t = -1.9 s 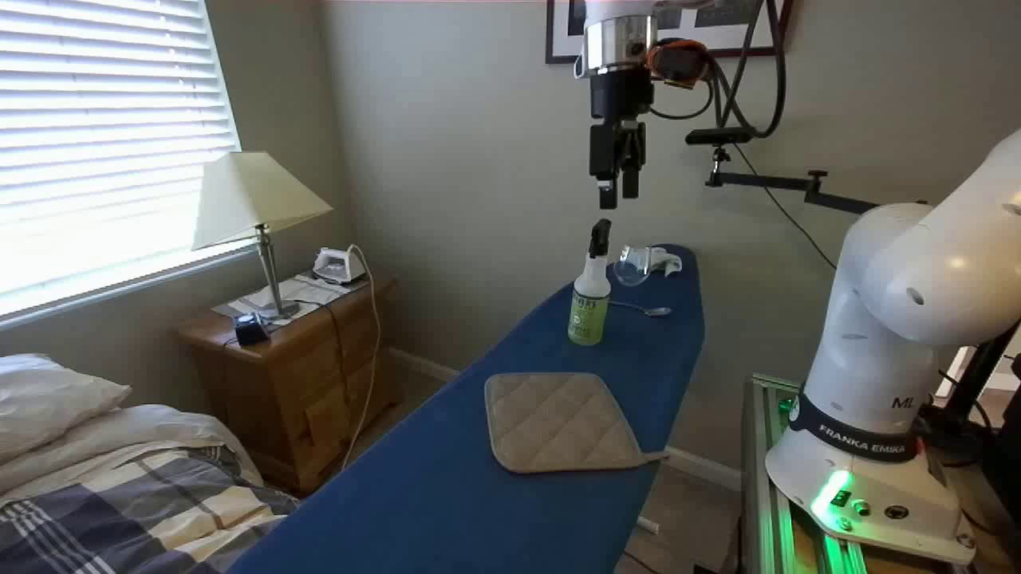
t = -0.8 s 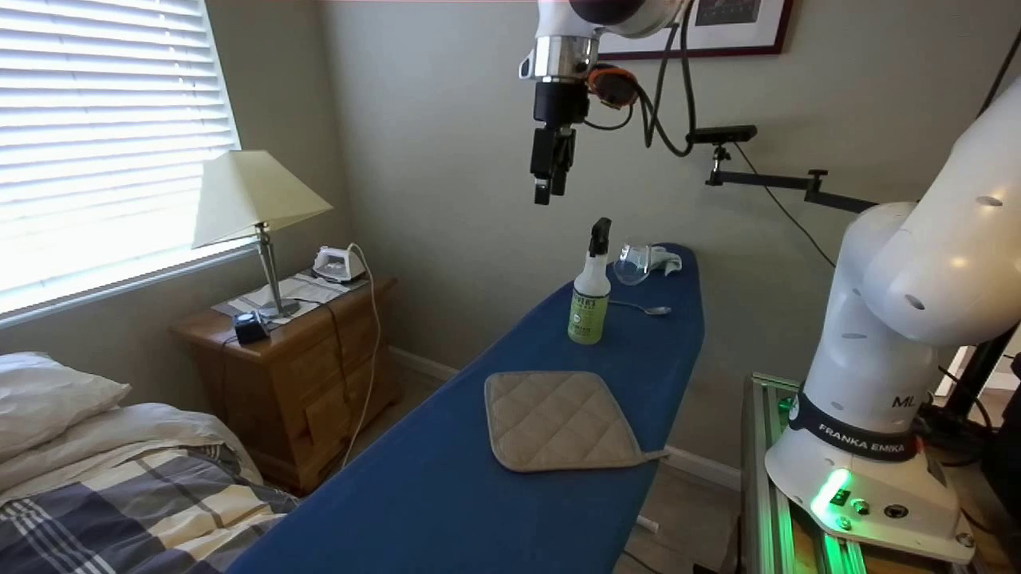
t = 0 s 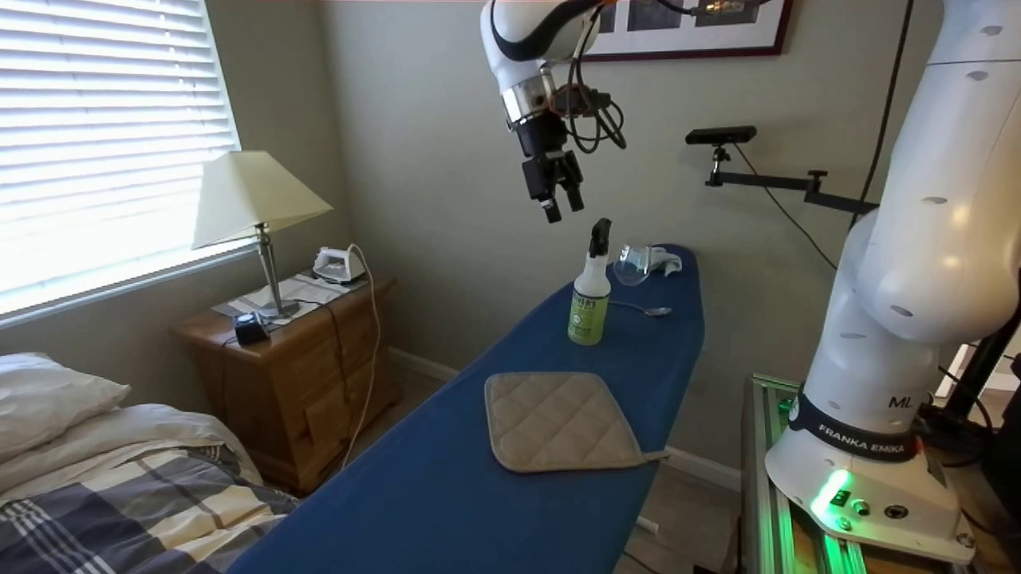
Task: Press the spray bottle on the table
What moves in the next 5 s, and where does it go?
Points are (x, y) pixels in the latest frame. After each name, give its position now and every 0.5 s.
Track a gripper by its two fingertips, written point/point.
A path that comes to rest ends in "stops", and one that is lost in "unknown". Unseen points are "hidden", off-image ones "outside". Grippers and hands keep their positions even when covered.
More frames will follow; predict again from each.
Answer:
gripper: (579, 210)/(558, 222) (599, 213)/(577, 226) (607, 215)/(586, 226) (605, 213)/(586, 224) (598, 210)/(582, 219) (601, 215)/(589, 225) (606, 221)/(593, 232) (609, 228)/(596, 241) (606, 234)/(590, 248) (612, 234)/(595, 249) (617, 233)/(601, 249)

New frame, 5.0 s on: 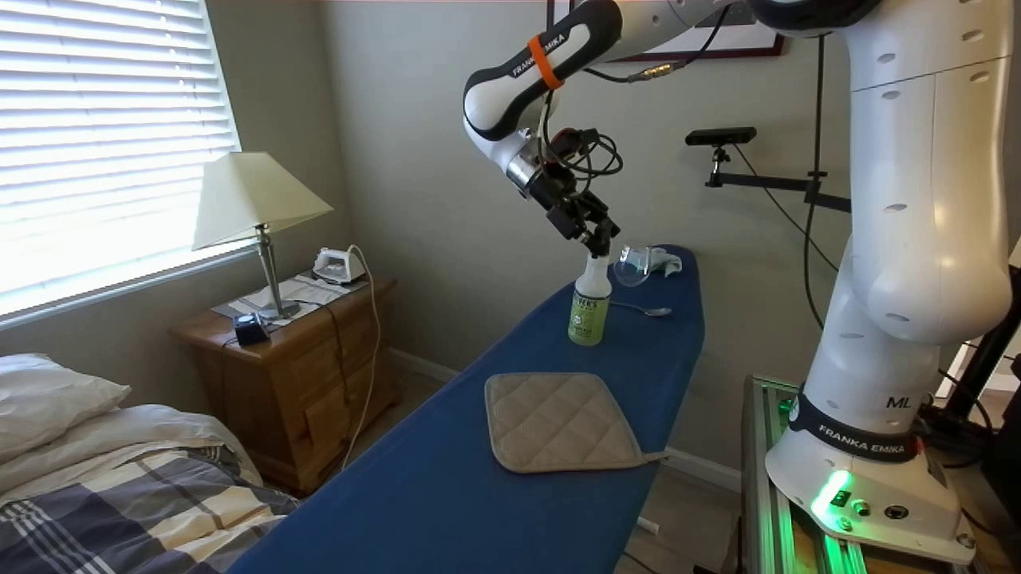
gripper: (617, 233)/(601, 249) (621, 237)/(605, 253) (621, 239)/(605, 255) (620, 243)/(605, 257) (618, 243)/(603, 258) (612, 244)/(597, 259) (610, 248)/(597, 261) (608, 250)/(597, 260) (607, 252)/(599, 259) (605, 246)/(590, 260) (598, 243)/(581, 257)

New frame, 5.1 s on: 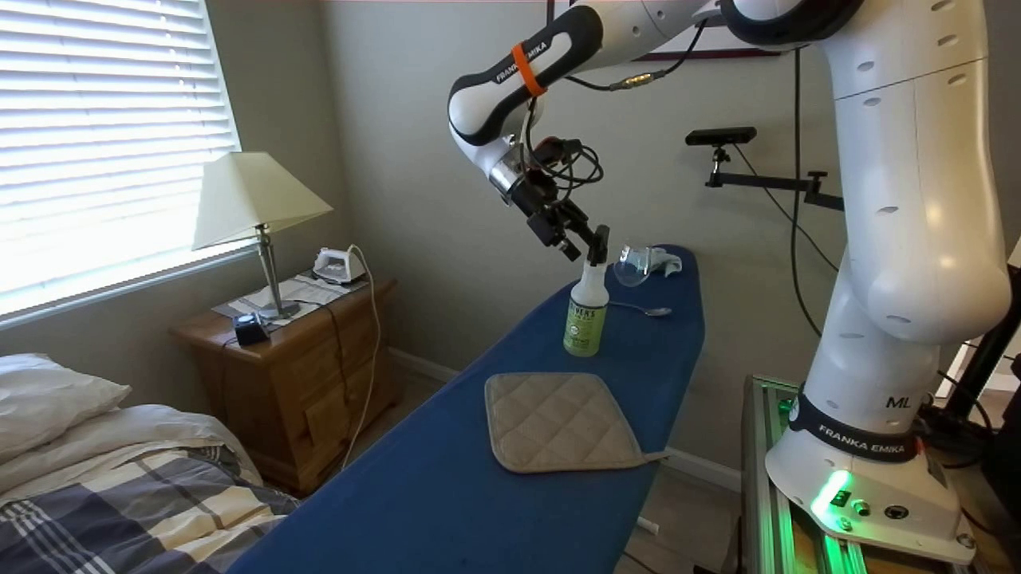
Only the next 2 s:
gripper: (596, 243)/(579, 257) (556, 241)/(538, 251) (523, 205)/(512, 209) (518, 145)/(512, 148) (541, 118)/(530, 121)

